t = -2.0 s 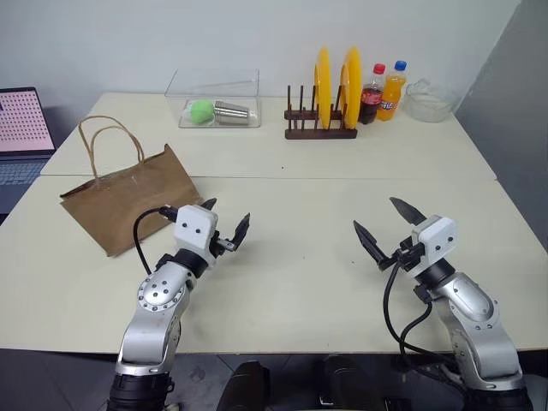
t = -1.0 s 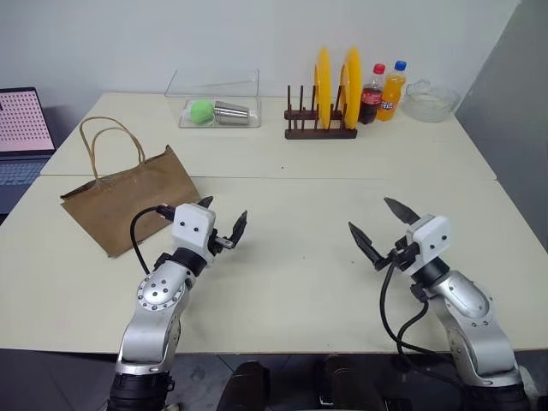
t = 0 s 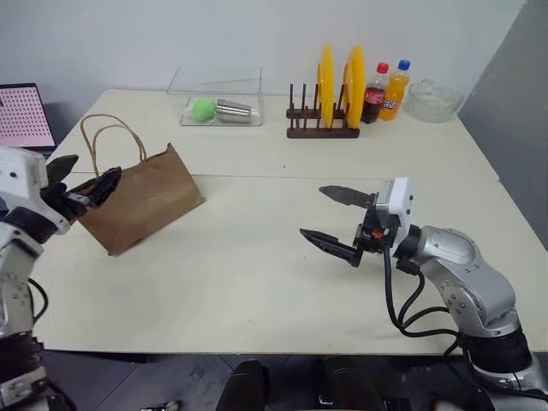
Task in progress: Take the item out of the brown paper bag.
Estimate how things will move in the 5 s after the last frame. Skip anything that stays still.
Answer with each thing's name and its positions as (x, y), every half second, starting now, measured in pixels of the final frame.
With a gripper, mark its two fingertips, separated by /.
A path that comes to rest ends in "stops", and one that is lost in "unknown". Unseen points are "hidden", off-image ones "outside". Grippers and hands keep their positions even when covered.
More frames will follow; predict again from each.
brown paper bag: (131, 197) (131, 197) (133, 193) (156, 181) (248, 173) (282, 170) (280, 170) (275, 174) stops
left gripper: (78, 156)/(121, 168) (80, 132)/(117, 143) (105, 115)/(121, 121) (153, 96)/(156, 99) (255, 89)/(258, 94) (310, 101)/(313, 105) (304, 104)/(307, 108) (292, 112)/(295, 120) (264, 128)/(279, 150) (236, 158)/(260, 184) (227, 199)/(254, 224)
right gripper: (319, 188)/(300, 229) (290, 190)/(278, 240) (296, 187)/(284, 237) (315, 187)/(299, 234) (354, 190)/(325, 229) (379, 202)/(343, 231) (384, 201)/(347, 228) (378, 192)/(342, 222) (360, 165)/(336, 186) (337, 133)/(329, 142) (319, 129)/(316, 133)

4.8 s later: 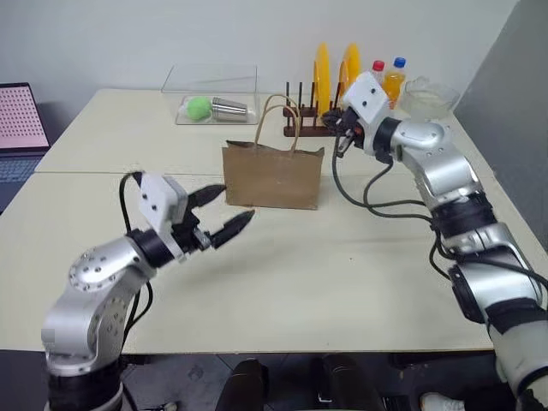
brown paper bag: (275, 174) (269, 180) (263, 196) (267, 219) (269, 227) (270, 225) (270, 223) (271, 224) (271, 230) stops
left gripper: (227, 186)/(254, 211) (228, 218)/(253, 244) (226, 243)/(249, 272) (232, 251)/(239, 293) (246, 255)/(247, 295) (264, 257)/(266, 283) (283, 259)/(286, 272) (282, 263)/(281, 280) (278, 275)/(273, 303) (284, 281)/(279, 307) (291, 283)/(289, 294)
right gripper: (324, 115)/(321, 119) (311, 149)/(308, 154) (298, 191)/(296, 195) (318, 218)/(315, 246) (328, 237)/(323, 275) (331, 250)/(324, 288) (333, 262)/(325, 302) (329, 265)/(322, 307) (327, 268)/(321, 311) (326, 271)/(321, 314) (327, 272)/(322, 316)

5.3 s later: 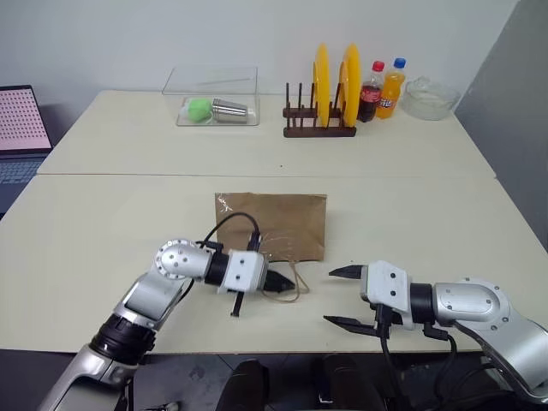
brown paper bag: (271, 230) (271, 230) (271, 230) (271, 230) (271, 230) (271, 230) (271, 226) (272, 219) (272, 219) (271, 213) (269, 207)
left gripper: (295, 284)/(295, 287) (288, 254)/(287, 257) (276, 248)/(274, 252) (275, 261)/(267, 285) (284, 277)/(274, 314) (295, 289)/(290, 308) (301, 266)/(301, 271) (309, 229)/(309, 234) (310, 225)/(310, 229) (298, 173)/(299, 178) (289, 129)/(291, 136)
right gripper: (328, 273)/(323, 317) (322, 270)/(319, 313) (315, 265)/(314, 308) (324, 268)/(323, 312) (332, 271)/(328, 314) (332, 271)/(328, 313) (323, 270)/(321, 314) (306, 270)/(307, 308) (293, 271)/(295, 289) (297, 277)/(297, 282) (304, 269)/(304, 276)

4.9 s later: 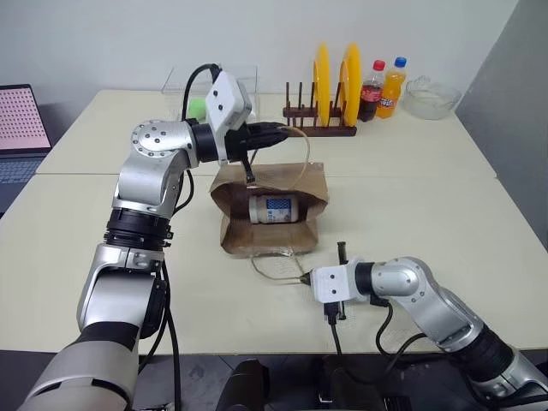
brown paper bag: (270, 207) (266, 207) (268, 206) (265, 205) (266, 204) (273, 196) (279, 188) (285, 183) (284, 184) (283, 184) (283, 179)
white jar with blue label: (273, 209) (271, 208) (271, 208) (270, 209) (271, 210) (284, 170) (297, 129) (351, 106) (390, 198) (397, 222) (398, 233)
left gripper: (288, 127)/(289, 134) (294, 140)/(296, 146) (296, 135)/(299, 140) (301, 135)/(303, 140) (302, 137)/(305, 142) (296, 133)/(298, 139) (289, 130)/(291, 135) (286, 127)/(288, 133) (290, 130)/(292, 135) (291, 128)/(294, 134) (285, 113)/(290, 122)
right gripper: (300, 277)/(300, 280) (321, 239)/(319, 259) (270, 219)/(267, 232) (264, 196)/(263, 228) (265, 197)/(266, 225) (287, 155)/(275, 189) (310, 113)/(283, 152) (366, 87)/(336, 131) (391, 181)/(381, 215) (392, 201)/(382, 237) (376, 193)/(348, 229)

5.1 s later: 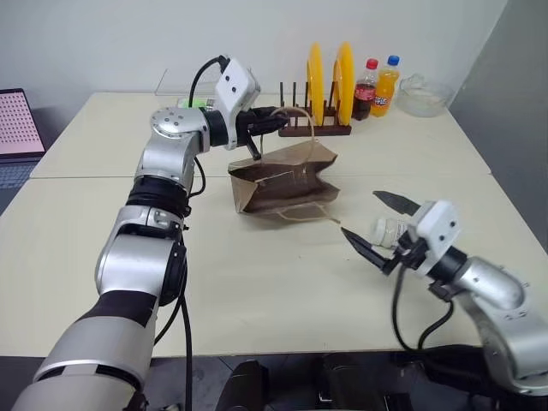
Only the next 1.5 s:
brown paper bag: (283, 178) (277, 168) (273, 160) (273, 163)
white jar with blue label: (398, 235) (396, 255) (395, 272) (395, 273)
left gripper: (284, 110)/(289, 120) (243, 79)/(265, 112) (208, 105)/(241, 133) (196, 175)/(233, 188)
right gripper: (372, 192)/(341, 227) (361, 185)/(327, 218) (365, 184)/(329, 212) (376, 191)/(337, 212)

